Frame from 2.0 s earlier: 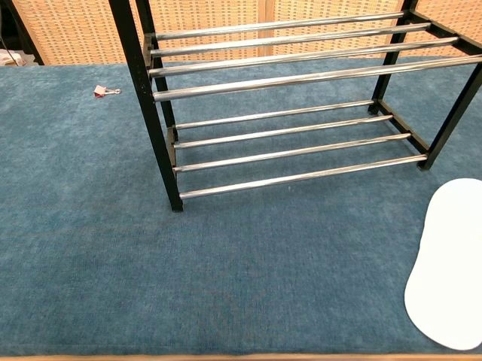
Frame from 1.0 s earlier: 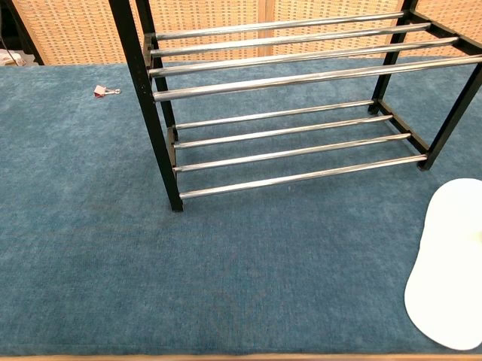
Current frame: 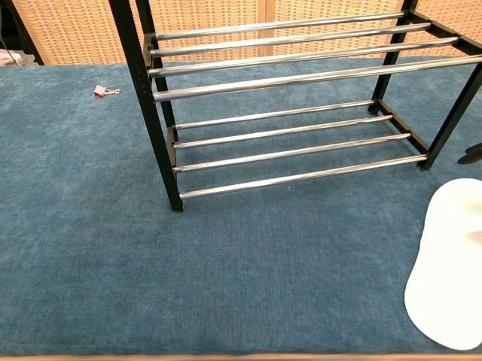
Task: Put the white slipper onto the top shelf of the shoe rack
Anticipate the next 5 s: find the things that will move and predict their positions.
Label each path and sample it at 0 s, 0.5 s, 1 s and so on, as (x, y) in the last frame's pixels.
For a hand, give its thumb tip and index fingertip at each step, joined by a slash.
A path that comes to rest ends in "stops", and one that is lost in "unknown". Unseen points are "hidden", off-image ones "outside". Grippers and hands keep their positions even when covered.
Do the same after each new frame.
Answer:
white slipper: (454, 260) (454, 260) (454, 260) (457, 261) (464, 263) (478, 223) (480, 195) hidden (480, 15) (463, 34) (443, 32)
black robot hand: (480, 250)/(458, 162) (480, 251)/(441, 162) (476, 247)/(439, 165) (480, 236)/(461, 174) (480, 227)/(474, 190) outside outside outside outside (480, 32)/(471, 24) (468, 37)/(431, 23)

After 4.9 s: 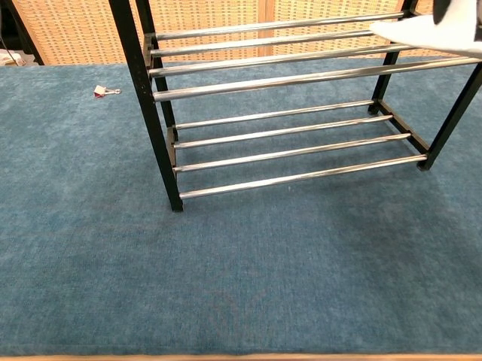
white slipper: (446, 32) (425, 34) (409, 21) (397, 10) (389, 3) (379, 3) (364, 26) (358, 36) stops
black robot hand: (475, 36)/(437, 23) (418, 40)/(395, 27) (395, 22)/(376, 12) (379, 8)/(362, 1) (368, 1)/(354, 0) (358, 0)/(347, 0) (347, 16)/(341, 0) (352, 27)/(349, 0) (377, 40)/(396, 0) (410, 63)/(442, 0) (463, 81)/(468, 0)

